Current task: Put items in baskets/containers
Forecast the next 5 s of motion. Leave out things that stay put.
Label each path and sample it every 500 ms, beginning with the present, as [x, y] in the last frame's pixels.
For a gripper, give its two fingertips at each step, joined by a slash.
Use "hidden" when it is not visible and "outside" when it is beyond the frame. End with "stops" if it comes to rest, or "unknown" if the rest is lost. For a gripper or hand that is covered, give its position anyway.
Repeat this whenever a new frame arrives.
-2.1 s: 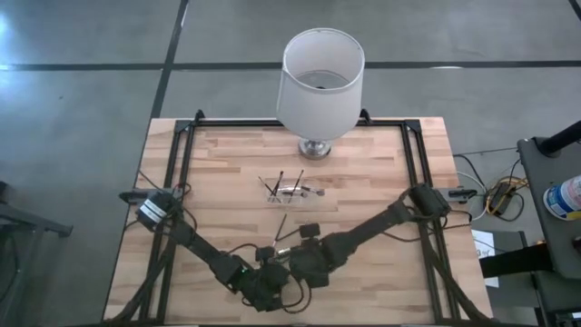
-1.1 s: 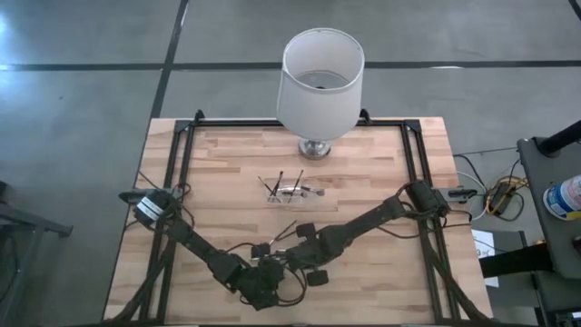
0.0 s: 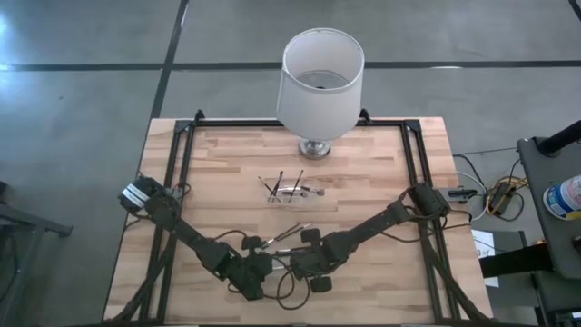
thin brown makeup brush: [275, 268] [275, 269] [274, 269] [272, 267] [270, 263] [261, 253] [247, 237] [245, 216] [251, 201] hidden hidden
robot's left gripper: [271, 267]/[271, 271] [271, 269]/[272, 273] [266, 266]/[266, 269] [264, 267]/[264, 268] [265, 266]/[265, 266] [265, 253]/[266, 254] [234, 229]/[234, 230] [217, 219]/[217, 220] [234, 179]/[233, 180] [243, 167]/[242, 168] [250, 174]/[249, 174]
robot's right gripper: [309, 266]/[309, 266] [306, 267]/[306, 267] [297, 267]/[297, 267] [296, 267]/[296, 266] [295, 267]/[294, 263] [313, 245]/[317, 235] [315, 257]/[321, 249] [295, 235]/[300, 229] [310, 217]/[314, 212] [314, 223]/[317, 220] [315, 225]/[318, 223]

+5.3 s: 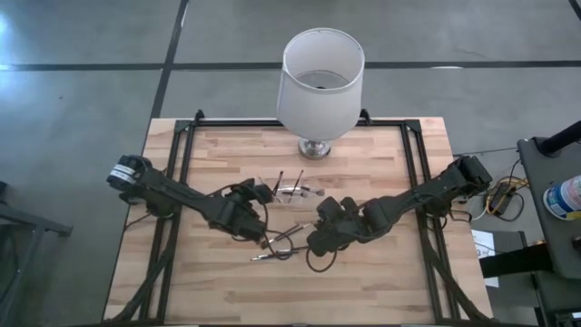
robot's left gripper: [251, 178]/[251, 178] [256, 184]/[254, 185] [256, 186]/[254, 187] [258, 180]/[252, 182] [246, 193]/[242, 199] [235, 224]/[237, 232] [258, 247]/[258, 255] [255, 253]/[255, 253] [256, 256]/[256, 256] [258, 254]/[258, 254] [262, 246]/[262, 246]
robot's right gripper: [315, 225]/[318, 223] [315, 225]/[318, 223] [315, 226]/[318, 222] [319, 225]/[325, 219] [320, 251]/[322, 243] [298, 250]/[299, 245] [304, 253]/[305, 250] [305, 254]/[305, 251] [304, 256]/[305, 253] [300, 255]/[301, 252] [295, 251]/[296, 248]

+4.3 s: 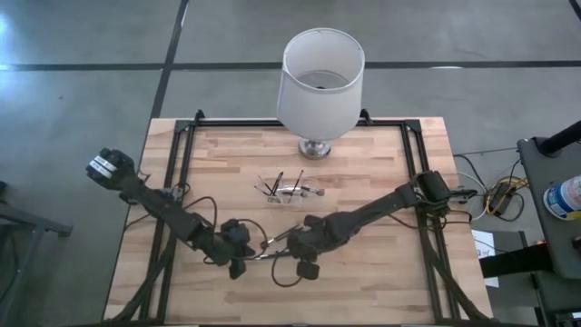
robot's left gripper: [255, 253]/[255, 253] [261, 249]/[261, 249] [262, 246]/[262, 246] [268, 247]/[268, 247] [272, 254]/[272, 254] [280, 250]/[280, 250] stops
robot's right gripper: [300, 255]/[301, 251] [300, 252]/[301, 248] [294, 251]/[295, 248] [293, 248]/[294, 245] [303, 245]/[304, 242] [306, 244]/[307, 241] [306, 244]/[307, 241] [307, 244]/[309, 242] [318, 249]/[318, 241] [311, 249]/[310, 238] [301, 251]/[300, 241]

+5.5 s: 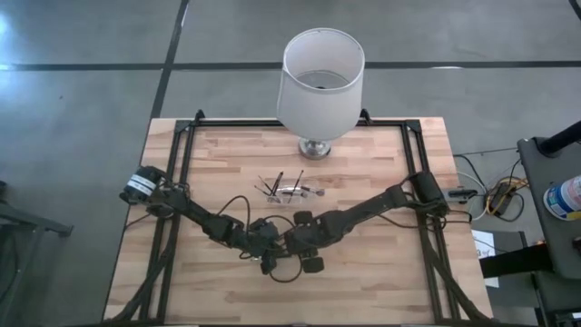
slim black makeup brush: hidden hidden [294, 235] [303, 222] [317, 200] [326, 182] [315, 180] [305, 177] [308, 177] [310, 177] [302, 179]
robot's left gripper: [280, 251]/[280, 251] [281, 251]/[281, 251] [274, 250]/[274, 250] [257, 231]/[257, 231] [253, 222]/[253, 222] [251, 201]/[251, 201] [252, 212]/[252, 212] [252, 215]/[252, 215] stops
robot's right gripper: [299, 250]/[297, 242] [298, 248]/[298, 245] [293, 247]/[293, 246] [312, 206]/[313, 205] [340, 181]/[340, 181] [322, 172]/[323, 172] [307, 175]/[309, 175] [303, 177]/[305, 177] [305, 171]/[306, 171] [307, 170]/[310, 169] [302, 172]/[306, 171]

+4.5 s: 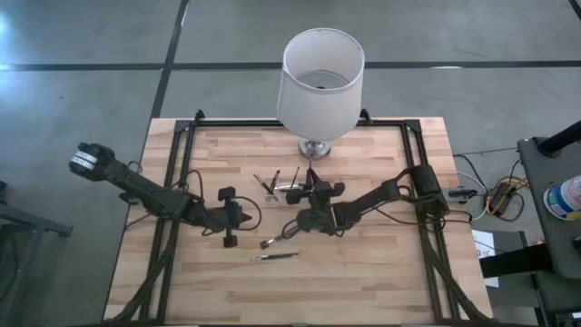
fluffy brown makeup brush: [280, 235] [280, 235] [280, 235] [280, 235] [280, 235] [279, 234] [277, 228] [275, 222] stops
slim black makeup brush: [310, 177] [302, 179] [297, 181] [297, 181] [297, 181] [297, 181] [297, 181] [297, 181] hidden hidden hidden
white-tipped brown makeup brush: [293, 233] [293, 233] [293, 233] [293, 233] [293, 233] [293, 233] [293, 233] [293, 233] [288, 236] [282, 240] [275, 244]
robot's left gripper: [251, 218]/[251, 218] [250, 218]/[250, 218] [249, 227]/[249, 227] [250, 226]/[250, 226] [250, 225]/[250, 225] [250, 223]/[250, 223] [250, 223]/[250, 223] [250, 223]/[250, 223] [256, 226]/[256, 226] [261, 225]/[260, 228] [262, 223]/[260, 232]
robot's right gripper: [307, 170]/[310, 169] [302, 172]/[306, 171] [291, 198]/[296, 192] [305, 237]/[306, 230] [303, 233]/[302, 226] [304, 231]/[302, 225] [307, 231]/[307, 229] [309, 245]/[309, 245] [307, 258]/[307, 257] [289, 248]/[290, 248] [278, 238]/[278, 238]

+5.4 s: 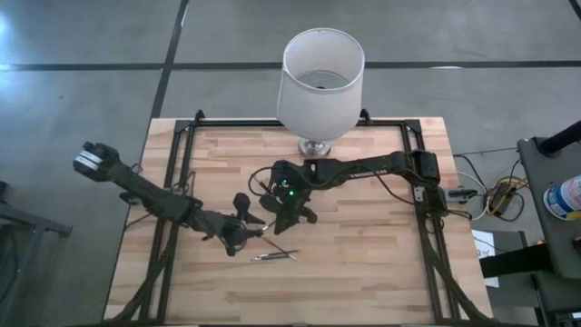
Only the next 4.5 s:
white-tipped brown makeup brush: [279, 249] [289, 245] [297, 240] [299, 239] [298, 241] [293, 251] [287, 260] stops
robot's left gripper: [265, 223]/[262, 232] [269, 239]/[265, 247] [273, 241]/[269, 249] [269, 239]/[266, 248] [259, 225]/[257, 234] [254, 229]/[252, 238] [258, 234]/[255, 243] [268, 240]/[264, 248] [277, 243]/[273, 250] [275, 246]/[274, 247]
robot's right gripper: [275, 235]/[275, 235] [307, 242]/[309, 241] [297, 243]/[302, 240] [296, 240]/[301, 236] [304, 242]/[307, 241] [298, 255]/[298, 254] [287, 258]/[287, 258] stops

